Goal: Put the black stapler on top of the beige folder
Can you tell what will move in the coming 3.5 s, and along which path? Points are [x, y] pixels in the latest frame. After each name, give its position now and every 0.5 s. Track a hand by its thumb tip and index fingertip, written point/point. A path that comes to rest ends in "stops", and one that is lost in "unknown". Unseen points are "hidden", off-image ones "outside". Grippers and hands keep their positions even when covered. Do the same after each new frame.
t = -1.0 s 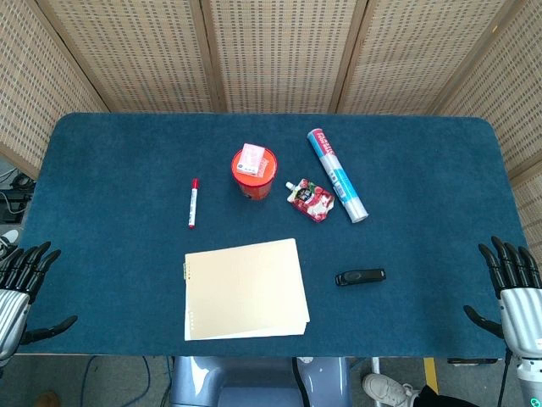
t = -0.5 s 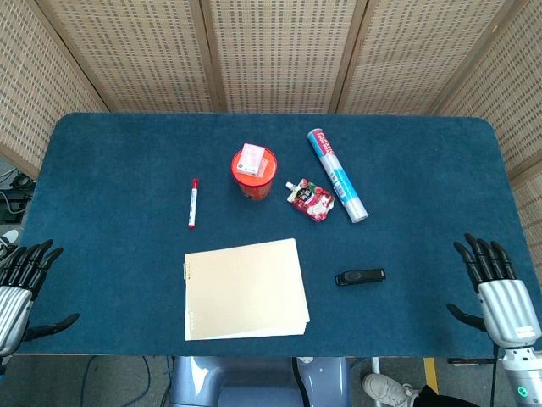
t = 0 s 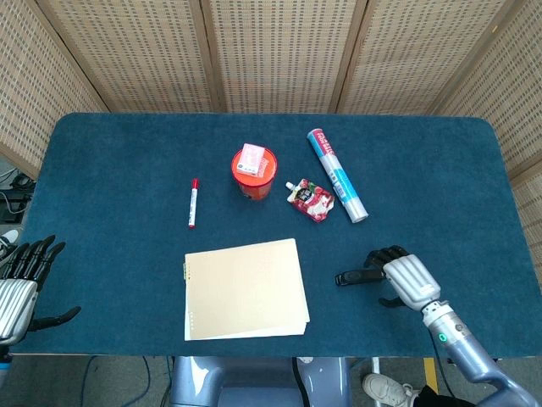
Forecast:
black stapler: [361, 276] [361, 276] [360, 272] [327, 266] [278, 280] [259, 292] stops
right robot hand: [379, 301]/[365, 265] [360, 294]/[349, 270] [359, 284]/[349, 264] [329, 278]/[316, 257] [281, 290]/[262, 268] [264, 298]/[244, 276] [279, 268]/[257, 243] [383, 265]/[368, 217]

